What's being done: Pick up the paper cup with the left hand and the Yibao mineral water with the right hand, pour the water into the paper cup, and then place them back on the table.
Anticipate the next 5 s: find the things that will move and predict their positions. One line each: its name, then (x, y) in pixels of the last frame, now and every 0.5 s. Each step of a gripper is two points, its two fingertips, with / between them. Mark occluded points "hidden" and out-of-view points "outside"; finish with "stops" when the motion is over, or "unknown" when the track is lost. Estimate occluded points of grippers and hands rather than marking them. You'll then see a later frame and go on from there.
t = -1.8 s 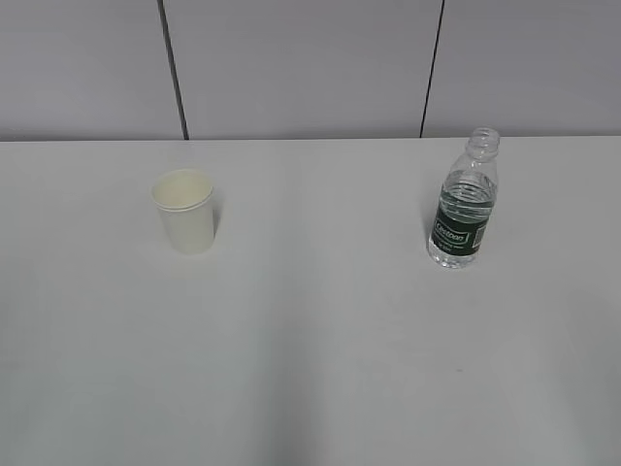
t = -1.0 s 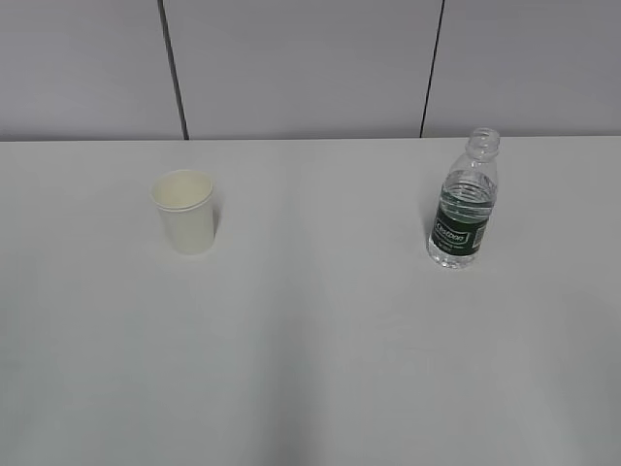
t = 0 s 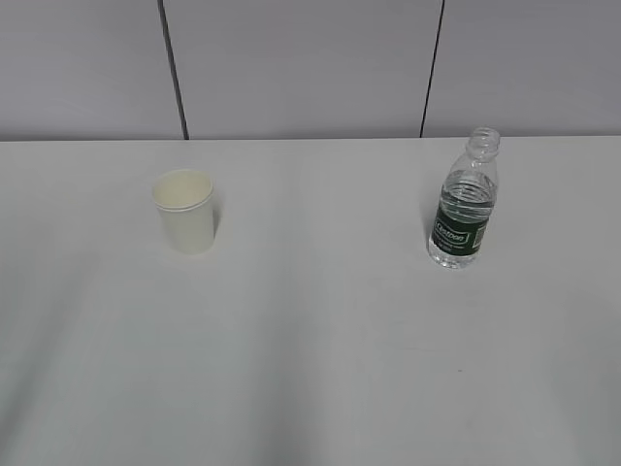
robot's left gripper: outside outside outside outside outside outside/(21, 143) (21, 188)/(78, 196) (59, 218)/(113, 229) (89, 220)/(138, 237) (128, 269)/(171, 286) (138, 254)/(180, 270)
robot's right gripper: outside outside outside outside (609, 145)/outside (570, 172)/outside (549, 180)/(608, 171) (514, 199)/(566, 193) (474, 239)/(519, 226) (485, 236)/(533, 223) (486, 236)/(533, 223)

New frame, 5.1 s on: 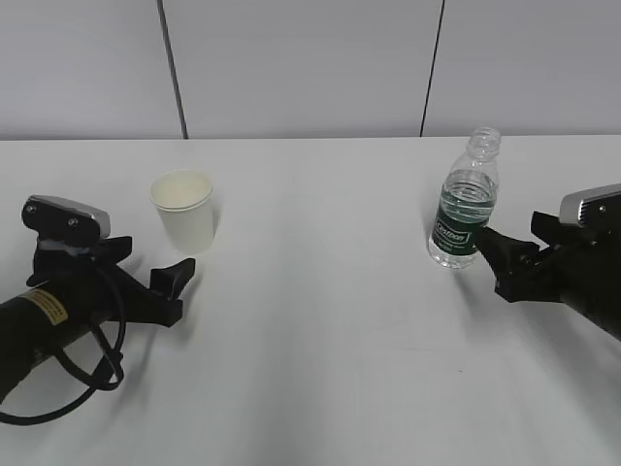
robot's left gripper: (142, 249)/(184, 265) (155, 226)/(198, 238) (168, 206)/(209, 218) (171, 216)/(212, 227) (172, 218)/(205, 226) stops
robot's right gripper: (486, 236)/(533, 223) (486, 235)/(533, 223) (486, 235)/(533, 223) (486, 235)/(533, 223) (486, 235)/(533, 223) (481, 255)/(527, 245) (472, 252)/(517, 244) (462, 238)/(506, 230) (448, 227)/(489, 218) (440, 217)/(480, 209) (436, 212)/(474, 204)

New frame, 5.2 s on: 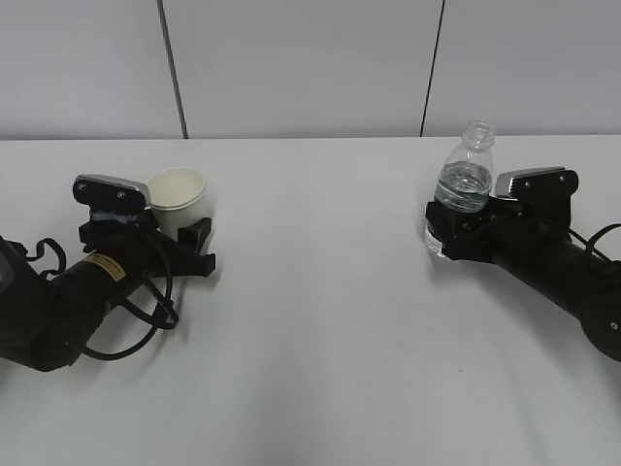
white paper cup: (180, 210) (187, 211) (206, 218) (228, 225) (259, 225) (296, 215) (328, 226) (329, 233) (330, 235) (335, 235) (352, 230)
clear water bottle with green label: (461, 192) (461, 192) (459, 193) (455, 195) (450, 195) (448, 192) (444, 195) (436, 177) (434, 159) (432, 148) (430, 146)
robot's left gripper: (173, 218)/(204, 225) (183, 219)/(213, 229) (201, 224)/(229, 236) (222, 232)/(248, 246) (254, 232)/(279, 248) (294, 221)/(318, 239) (323, 231)/(346, 252) (322, 238)/(345, 259) (323, 238)/(346, 260) (331, 235)/(354, 257) (349, 238)/(372, 260)
robot's right gripper: (437, 211)/(473, 204) (438, 210)/(472, 204) (435, 212)/(469, 204) (433, 214)/(465, 205) (429, 216)/(461, 203) (429, 214)/(460, 199) (426, 217)/(456, 199) (422, 202)/(450, 179) (421, 185)/(444, 153) (419, 174)/(441, 139) (420, 173)/(438, 135)

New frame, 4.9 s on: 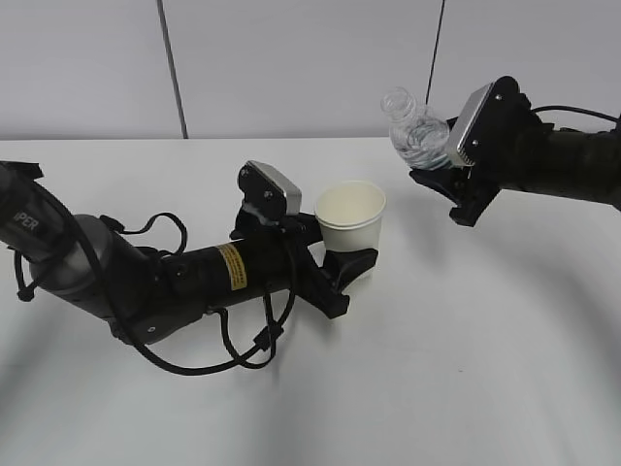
white paper cup: (350, 230) (358, 229) (359, 229) (360, 229) (360, 231) (362, 233) (366, 238) stops
clear water bottle with green label: (430, 146) (430, 150) (430, 153) (430, 156) (430, 158) (430, 160) (431, 161) (433, 162) (434, 159) stops
robot's left gripper: (346, 235)/(369, 257) (351, 233)/(375, 255) (352, 231)/(375, 253) (352, 233)/(376, 255) (353, 234)/(376, 256) (355, 237)/(378, 260) (359, 242)/(381, 266) stops
robot's right gripper: (420, 172)/(439, 134) (421, 176)/(437, 136) (422, 177)/(435, 135) (424, 178)/(435, 135) (426, 178)/(434, 135) (427, 178)/(433, 135) (429, 179)/(433, 136) (432, 181)/(434, 137) (436, 179)/(436, 136) (438, 176)/(437, 134) (441, 169)/(440, 128)

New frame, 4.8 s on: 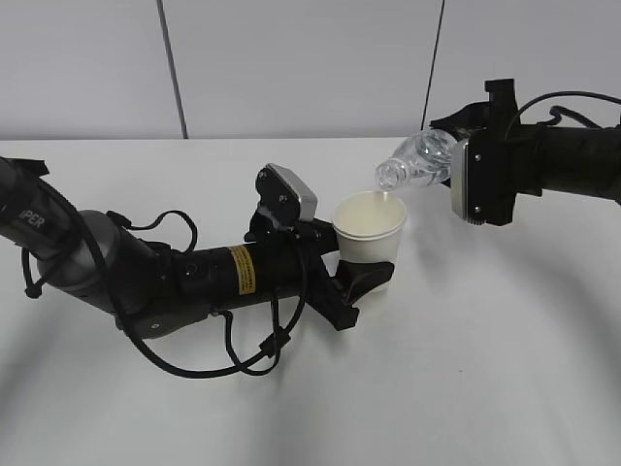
clear water bottle with green label: (436, 154) (435, 155) (433, 155) (433, 155) (434, 155) (434, 154) (435, 153) (432, 152) (426, 150) (424, 148) (422, 144)
robot's right gripper: (441, 170)/(440, 127) (441, 168)/(440, 128) (433, 168)/(431, 128) (435, 166)/(431, 127) (436, 165)/(431, 126) (437, 163)/(432, 125) (437, 163)/(433, 125) (438, 162)/(433, 124) (430, 161)/(427, 122) (428, 161)/(429, 121) (425, 162)/(433, 122)

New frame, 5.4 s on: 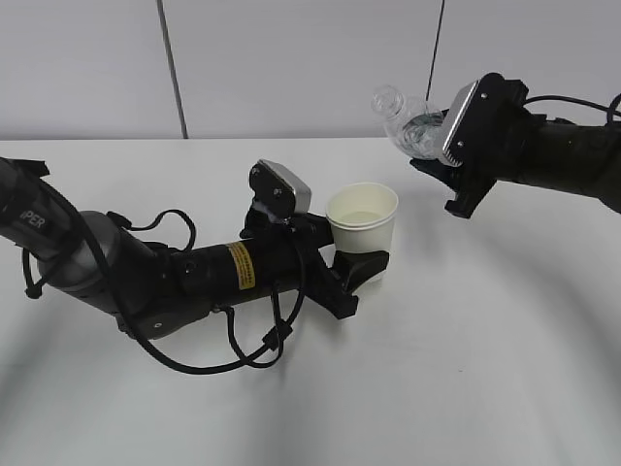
white paper cup: (362, 232) (347, 225) (309, 207) (256, 190) (218, 186) (213, 193) (209, 194) stops
clear water bottle with green label: (424, 133) (426, 122) (435, 120) (434, 126) (427, 130) (426, 143) (428, 141) (428, 139) (428, 139) (429, 141) (430, 144)
robot's left gripper: (356, 236)/(379, 258) (340, 229)/(364, 249) (305, 213)/(329, 230) (245, 192)/(269, 204) (211, 193)/(235, 205) (208, 198)/(231, 211) (205, 198)/(228, 211) (204, 200)/(228, 213) (195, 191)/(228, 207) (193, 180)/(227, 195) (192, 183)/(226, 199)
robot's right gripper: (420, 159)/(438, 124) (423, 149)/(448, 120) (425, 152)/(453, 131) (422, 153)/(451, 134) (408, 156)/(436, 141) (407, 166)/(435, 155) (408, 162)/(436, 152) (408, 160)/(437, 150) (409, 160)/(437, 150) (409, 161)/(437, 151) (410, 166)/(439, 157)

